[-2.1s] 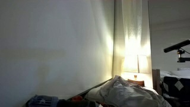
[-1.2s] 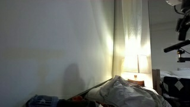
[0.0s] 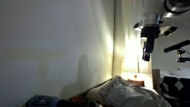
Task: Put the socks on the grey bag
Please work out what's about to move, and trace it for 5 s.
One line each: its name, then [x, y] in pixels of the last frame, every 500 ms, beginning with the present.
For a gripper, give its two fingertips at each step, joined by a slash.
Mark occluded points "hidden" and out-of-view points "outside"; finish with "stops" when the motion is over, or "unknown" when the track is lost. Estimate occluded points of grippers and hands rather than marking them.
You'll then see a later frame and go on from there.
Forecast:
black two-finger gripper: [144, 59]/[147, 61] [134, 69]/[138, 73] [125, 79]/[129, 86] [116, 89]/[121, 98] [117, 100]/[124, 105] [113, 106]/[120, 106] [110, 106]/[118, 106] [108, 106]/[115, 106] [106, 106]/[113, 106] [104, 106]/[111, 106] [103, 106]/[109, 106]

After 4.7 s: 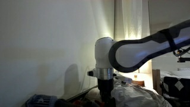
orange and grey socks: [91, 105] [91, 105] [90, 106] [87, 98] [84, 91] [87, 96] [88, 99] [87, 99] [90, 94] [102, 84] [118, 78]
black two-finger gripper: [104, 106]/[110, 106] [103, 106]/[108, 106] [101, 106]/[104, 106] [96, 99]/[97, 101] [92, 92]/[92, 96] [95, 98]/[96, 102] [97, 102]/[98, 106] [95, 103]/[96, 106] [99, 98]/[100, 101] [109, 87]/[110, 90] [123, 81]/[124, 83]

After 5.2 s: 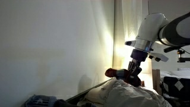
orange and grey socks: [124, 76] [128, 77] [133, 84] [132, 86] [130, 87] [128, 90] stops
black two-finger gripper: [129, 78]/[130, 80] [133, 78]/[134, 81] [137, 84]/[138, 86] [136, 87]/[137, 90] [132, 89]/[133, 93] [125, 85]/[132, 95] [116, 87]/[132, 102] [96, 95]/[119, 106] [77, 101]/[98, 106] [68, 104]/[87, 106] [66, 106]/[74, 106]

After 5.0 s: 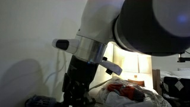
blue and black socks: [60, 105] [59, 104] [61, 92] [64, 79] [65, 71] [72, 73] [86, 76] [102, 76] [113, 82] [115, 84] [116, 85]
black two-finger gripper: [66, 106]/[74, 106] [66, 106]/[70, 106] [69, 92]/[72, 93] [72, 76]/[75, 78] [73, 67]/[75, 69] [78, 68]/[81, 71] [91, 72]/[93, 75] [105, 74]/[107, 76] [116, 80]/[118, 82] [118, 83]/[120, 85] [119, 84]/[121, 86]

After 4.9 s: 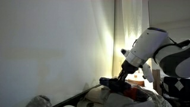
orange and grey socks: [130, 93] [132, 94] [138, 95] [144, 96] [150, 96] [151, 97] [151, 97] [151, 97] [150, 97] stops
blue and black socks: [115, 84] [117, 88] [122, 88] [128, 86] [135, 83] [133, 83] [131, 84] stops
black two-finger gripper: [118, 83]/[120, 86] [121, 89]/[124, 91] [124, 89]/[127, 91] [130, 85]/[133, 88] [136, 81]/[140, 84] [133, 82]/[138, 88] [130, 82]/[137, 92] [129, 80]/[138, 94] [128, 77]/[142, 94] [127, 74]/[146, 95] [127, 77]/[150, 100]

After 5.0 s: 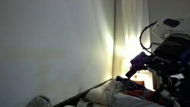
black two-finger gripper: [127, 77]/[150, 100] [117, 85]/[147, 106] [98, 91]/[136, 106] [78, 97]/[124, 106] [67, 102]/[113, 106] [56, 106]/[103, 106] [46, 100]/[81, 106] [37, 94]/[60, 106] [35, 98]/[58, 106] [34, 103]/[56, 106] [32, 106]/[53, 106]

